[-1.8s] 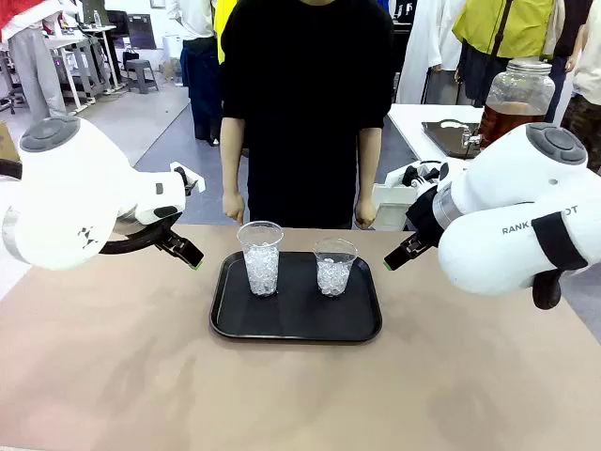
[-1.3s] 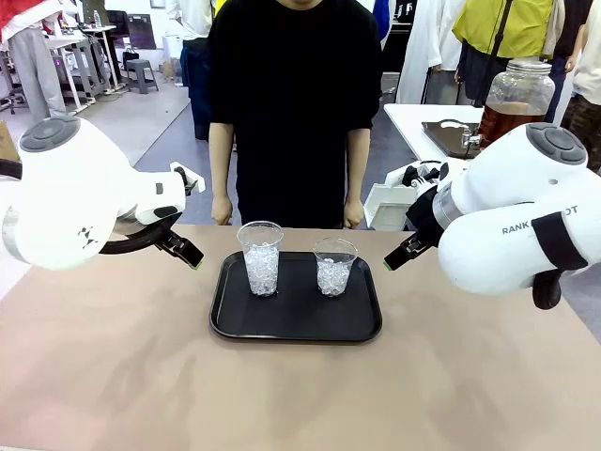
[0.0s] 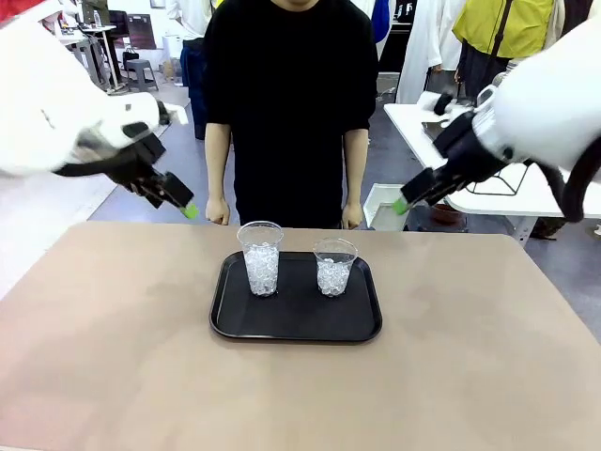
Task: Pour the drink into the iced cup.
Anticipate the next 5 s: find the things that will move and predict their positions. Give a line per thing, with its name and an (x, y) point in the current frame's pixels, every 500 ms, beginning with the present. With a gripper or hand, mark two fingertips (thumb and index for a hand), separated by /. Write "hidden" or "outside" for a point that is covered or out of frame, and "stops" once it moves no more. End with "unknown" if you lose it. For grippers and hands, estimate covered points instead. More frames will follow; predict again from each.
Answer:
hand on the left: (226, 223)/(221, 223) (238, 223)/(231, 224) (244, 222)/(238, 222) (247, 222)/(241, 222) (252, 220)/(246, 222) (260, 218)/(254, 221) (264, 220)/(257, 222) (240, 222)/(234, 224) (286, 191)/(293, 199) (317, 195)/(327, 215) (326, 207)/(334, 232)
hand on the right: (345, 225)/(351, 227) (349, 224)/(351, 226) outside outside (362, 226)/(369, 228) (362, 226)/(368, 228) (365, 227)/(373, 229) stops
robot's left gripper: (194, 218)/(164, 206) (182, 195)/(159, 199) (183, 200)/(162, 207) (181, 196)/(161, 208) (172, 189)/(163, 212) (161, 190)/(162, 217) (159, 176)/(162, 209) (161, 168)/(164, 203) stops
robot's right gripper: (425, 204)/(395, 210) (439, 193)/(415, 177) (439, 204)/(415, 186) (435, 205)/(414, 180) (437, 208)/(427, 170) (443, 215)/(446, 172) (439, 214)/(443, 172) (434, 211)/(439, 169) stops

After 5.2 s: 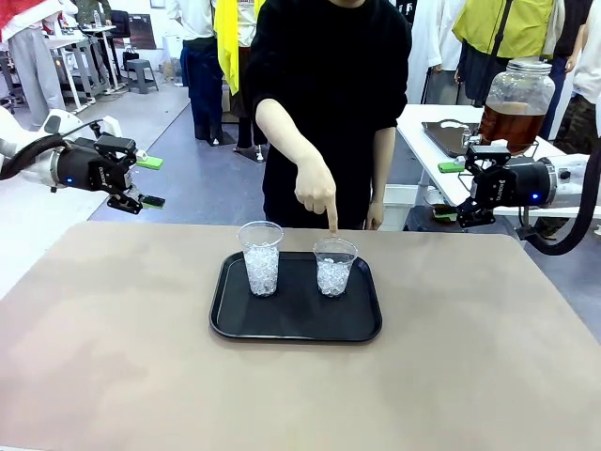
hand on the left: (326, 207)/(334, 232) (322, 203)/(332, 229) (319, 202)/(329, 229) (319, 202)/(330, 229) (320, 202)/(332, 229) (321, 202)/(332, 229) (322, 202)/(333, 229) (322, 202)/(334, 229) (323, 202)/(334, 229) (323, 204)/(334, 231) (310, 195)/(322, 214)
robot's right gripper: (434, 212)/(438, 170) (432, 208)/(438, 170) (423, 199)/(432, 183) (420, 205)/(430, 192) (414, 206)/(425, 203) (398, 219)/(403, 232) (381, 241)/(387, 257) (381, 244)/(388, 260) (376, 246)/(382, 265) (362, 251)/(368, 273) (357, 254)/(362, 275)

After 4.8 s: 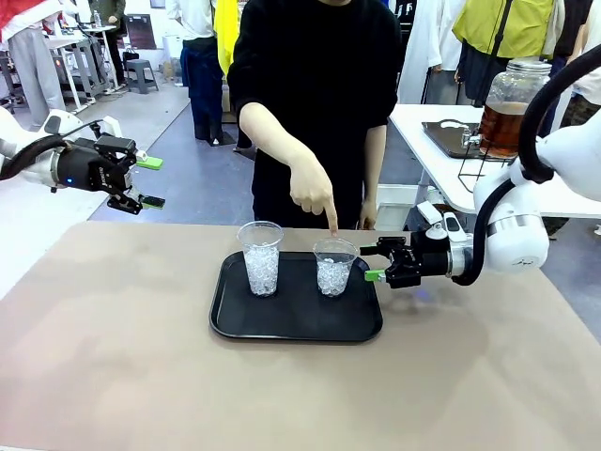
short clear plastic cup with ice: (334, 268) (334, 268) (334, 268) (334, 268) (334, 268) (334, 257) (334, 247) (334, 234) (335, 217) (335, 201) (335, 191)
hand on the left: (324, 207)/(334, 234) (290, 177)/(302, 185) (247, 213)/(241, 217) (252, 221)/(245, 223) (245, 222)/(239, 224) (247, 222)/(241, 224) (249, 222)/(243, 224) (256, 216)/(250, 220) (270, 202)/(264, 212) (283, 189)/(279, 203) (312, 163)/(297, 181)
robot's right gripper: (359, 253)/(365, 274) (351, 255)/(355, 275) (344, 256)/(349, 276) (337, 256)/(342, 277) (326, 258)/(331, 278) (322, 260)/(326, 277) (322, 254)/(326, 270) (324, 207)/(328, 221) (323, 178)/(328, 193) stops

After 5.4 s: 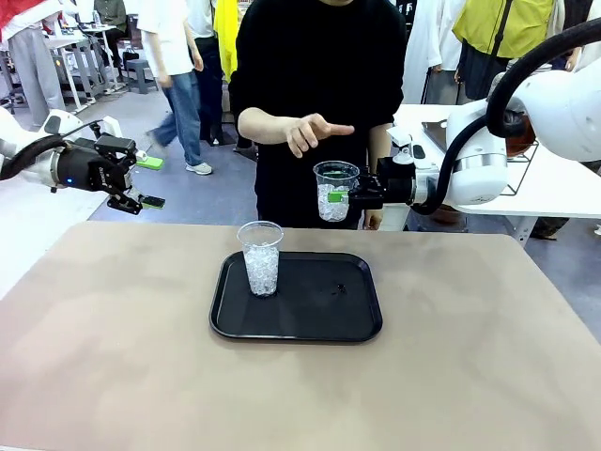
short clear plastic cup with ice: (335, 191) (335, 191) (335, 191) (335, 191) (335, 190) (331, 187) (327, 184) (325, 183) (325, 182) (343, 177) (390, 164)
hand on the left: (354, 130)/(316, 146) (362, 165)/(328, 177) (359, 168)/(330, 181) (359, 169)/(330, 181) (358, 168)/(329, 181) (354, 164)/(324, 177) (350, 161)/(320, 173) (347, 160)/(318, 172) (346, 160)/(319, 172) (361, 159)/(344, 169) (406, 152)/(400, 158)
hand on the right: (364, 225)/(370, 228) (367, 225)/(372, 228) (372, 224)/(376, 227) (373, 224)/(378, 227) (371, 224)/(376, 227) (371, 224)/(376, 227) (371, 224)/(376, 227) (370, 223)/(375, 226) (367, 222)/(372, 225) (372, 201)/(375, 208) (394, 159)/(395, 171)
robot's right gripper: (323, 180)/(328, 195) (323, 180)/(328, 195) (323, 180)/(328, 195) (323, 180)/(328, 195) (323, 180)/(328, 195) (330, 179)/(336, 196) (362, 188)/(369, 206) (392, 206)/(401, 228) (402, 213)/(412, 236) stops

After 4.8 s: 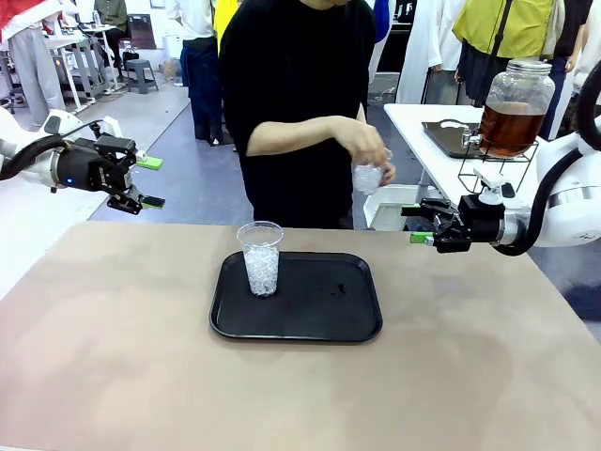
short clear plastic cup with ice: (371, 170) (419, 155) (447, 161) (454, 163) stops
hand on the left: (386, 158)/(379, 164) (437, 143)/(432, 149) (460, 129)/(469, 129) (468, 130)/(473, 131) (472, 128)/(477, 130) (476, 126)/(481, 129) (479, 124)/(483, 128) (478, 123)/(483, 128) (478, 122)/(482, 127) (476, 121)/(480, 126) (470, 126)/(476, 127)
hand on the right: (383, 169)/(382, 183) (411, 145)/(413, 153) (439, 158)/(448, 148) (445, 162)/(458, 148) stops

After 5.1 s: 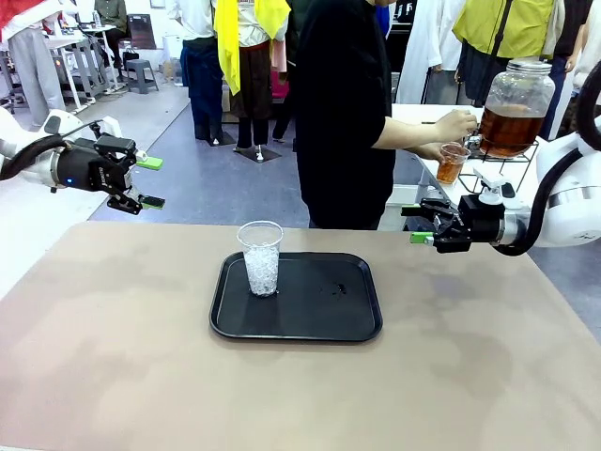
short clear plastic cup with ice: (452, 163) (432, 146) (441, 116) (456, 113) (459, 121) stops
hand on the left: (469, 127)/(475, 127) (448, 134)/(451, 142) (413, 176)/(411, 185) (396, 197)/(392, 206) (384, 207)/(380, 214) (377, 212)/(371, 219) (364, 216)/(358, 222) (322, 222)/(316, 226) (260, 221)/(254, 224) (245, 221)/(238, 224) (241, 221)/(234, 224)
hand on the right: (443, 160)/(457, 148) (426, 141)/(439, 133) (438, 113)/(447, 103) (453, 110)/(461, 101) (457, 119)/(464, 112) (439, 117)/(437, 108) outside (377, 202)/(381, 201) (359, 222)/(365, 223) (335, 222)/(335, 229) (310, 216)/(301, 230)

